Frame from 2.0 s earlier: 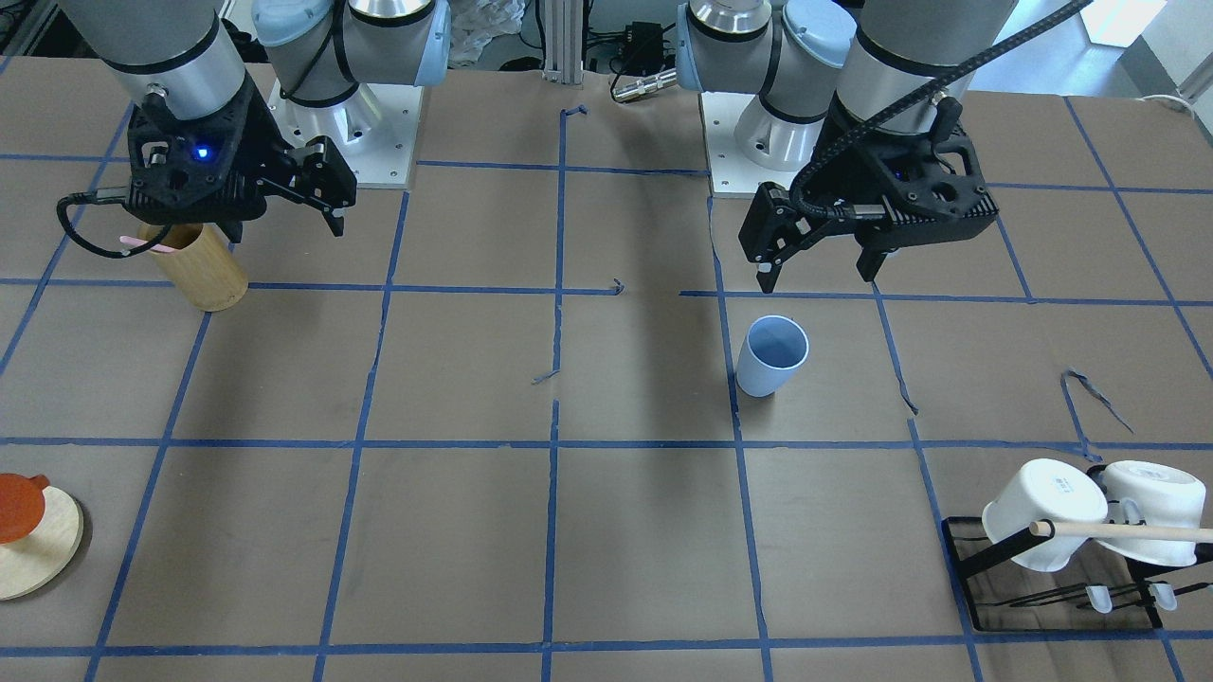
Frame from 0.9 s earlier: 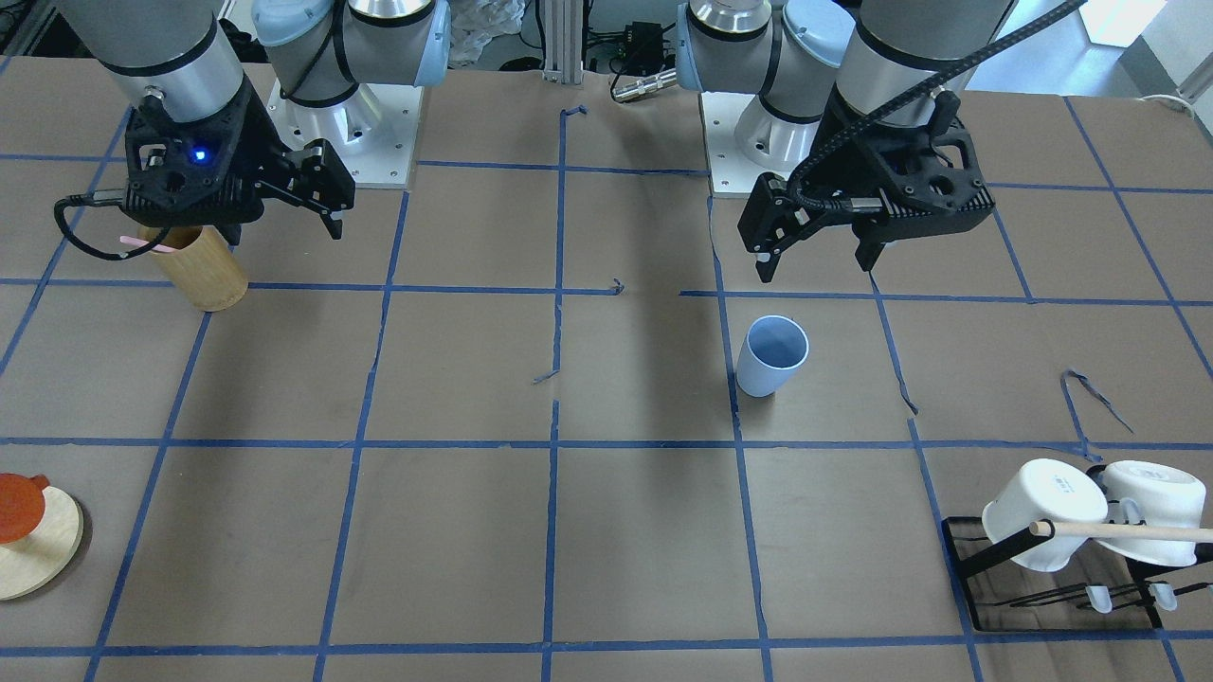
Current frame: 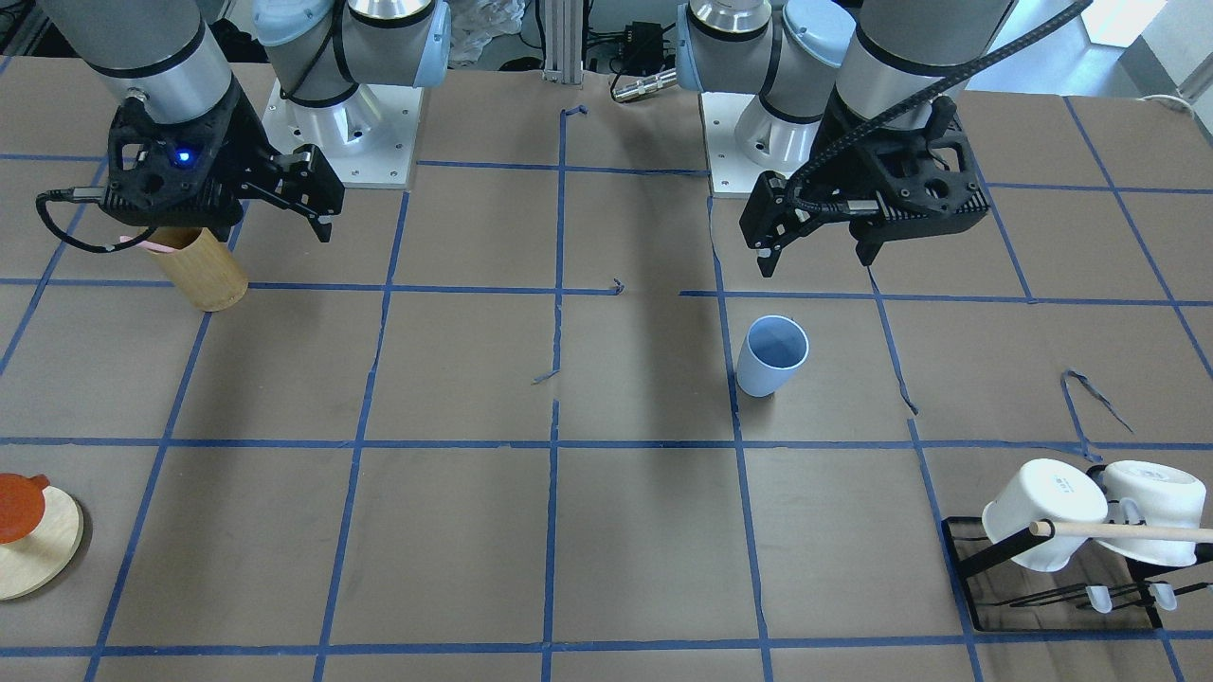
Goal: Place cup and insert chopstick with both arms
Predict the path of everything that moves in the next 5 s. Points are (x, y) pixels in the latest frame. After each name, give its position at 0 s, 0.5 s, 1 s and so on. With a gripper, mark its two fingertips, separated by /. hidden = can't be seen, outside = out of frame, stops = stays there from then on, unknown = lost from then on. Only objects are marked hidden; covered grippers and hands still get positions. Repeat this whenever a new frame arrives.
light blue cup: (771, 354) (771, 354) (771, 354) (771, 354) (771, 354) (712, 372) (631, 396) (567, 421) (532, 447) stops
robot's left gripper: (858, 259)/(768, 269) (883, 271)/(797, 273) (886, 336)/(814, 336) (859, 345)/(793, 346) (818, 351)/(780, 351) (791, 354)/(788, 354) (700, 362)/(696, 362) (587, 415)/(584, 415) (562, 433)/(558, 433) (568, 432)/(551, 435) (656, 407)/(580, 422)
robot's right gripper: (325, 235)/(233, 234) (316, 237)/(225, 230) (220, 256)/(131, 242) (169, 270)/(74, 258) (154, 255)/(68, 240) (172, 241)/(93, 227) (156, 239)/(121, 231) (155, 238)/(126, 232) (149, 244)/(125, 239) (156, 256)/(136, 252) (148, 258)/(134, 255)

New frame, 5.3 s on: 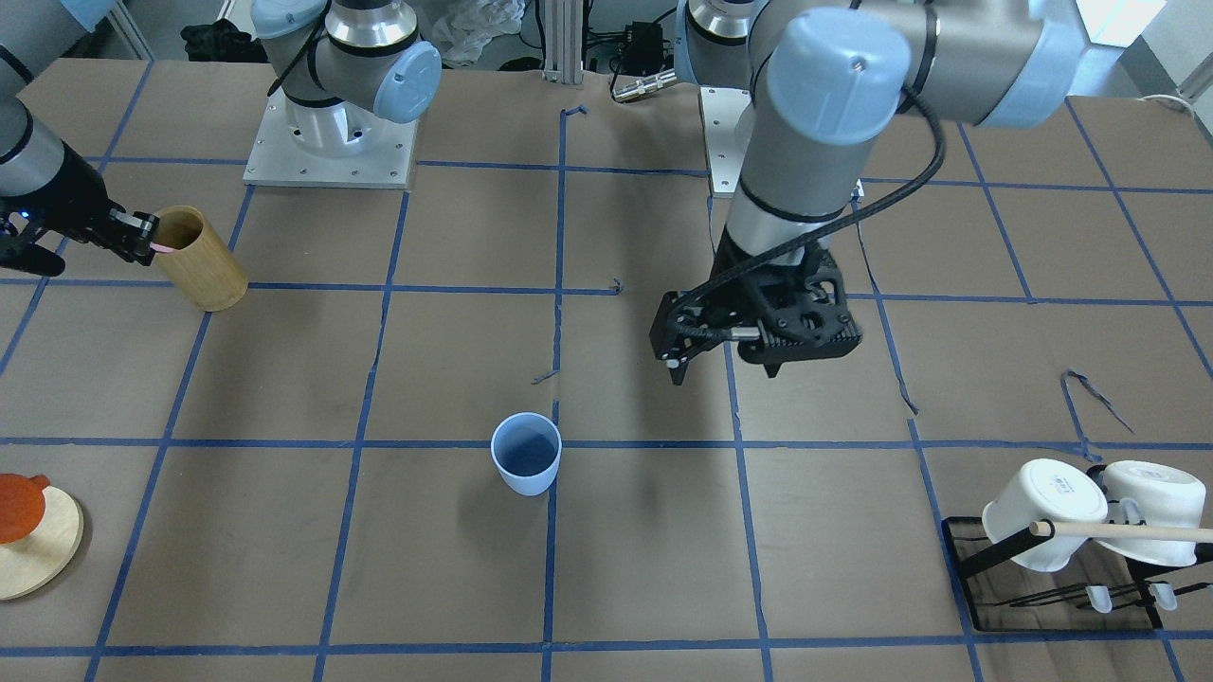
pink chopstick: (171, 254) (171, 254) (147, 244) (118, 233) (90, 222) (223, 287) (364, 356) (470, 403) (497, 413) (505, 426) (500, 435)
robot's left gripper: (763, 368)/(678, 376) (854, 280)/(764, 286) (867, 266)/(777, 273) stops
robot's right gripper: (149, 257)/(135, 254) (151, 255)/(136, 252) (143, 238)/(136, 237) (103, 216)/(95, 215) (35, 202)/(25, 201) (130, 276)/(119, 275) (335, 348)/(325, 347) (459, 371)/(450, 370) (478, 386)/(469, 385) (492, 388)/(483, 387) (517, 387)/(461, 382)

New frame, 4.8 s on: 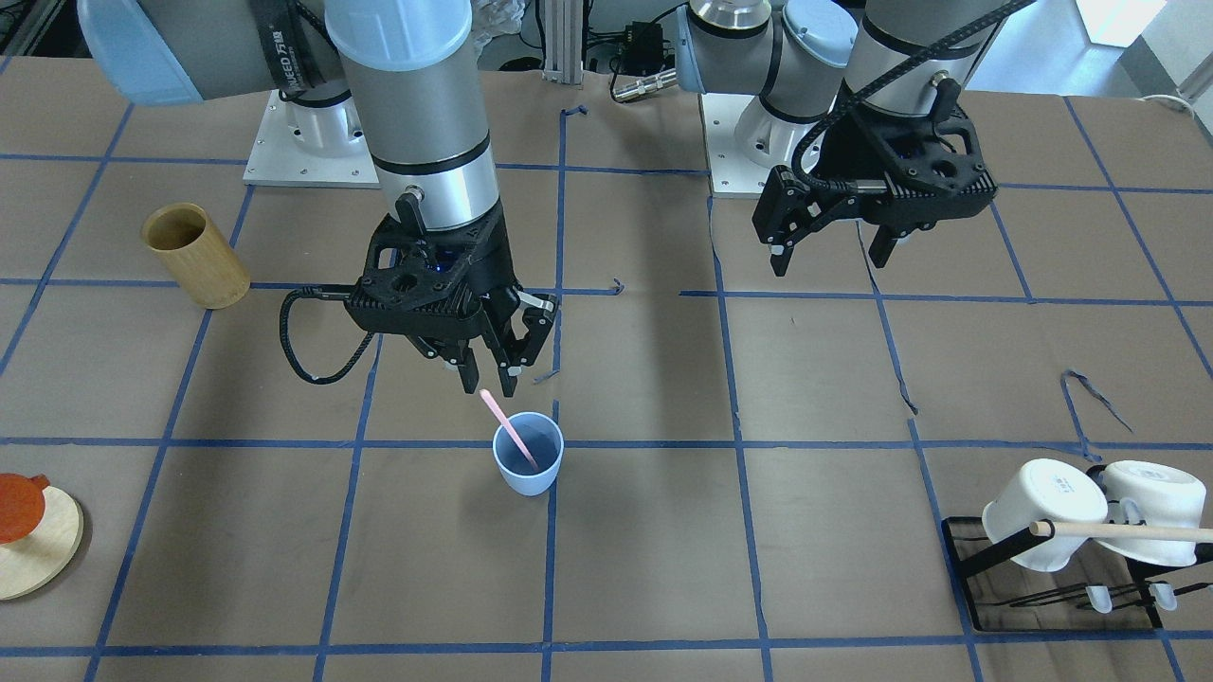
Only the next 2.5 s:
pink chopstick: (510, 432) (488, 438) stops
robot's right gripper: (501, 388)/(480, 386) (517, 379)/(423, 369) (442, 328)/(346, 310) (330, 278)/(231, 260) (276, 258)/(172, 249) (277, 237)/(177, 231)

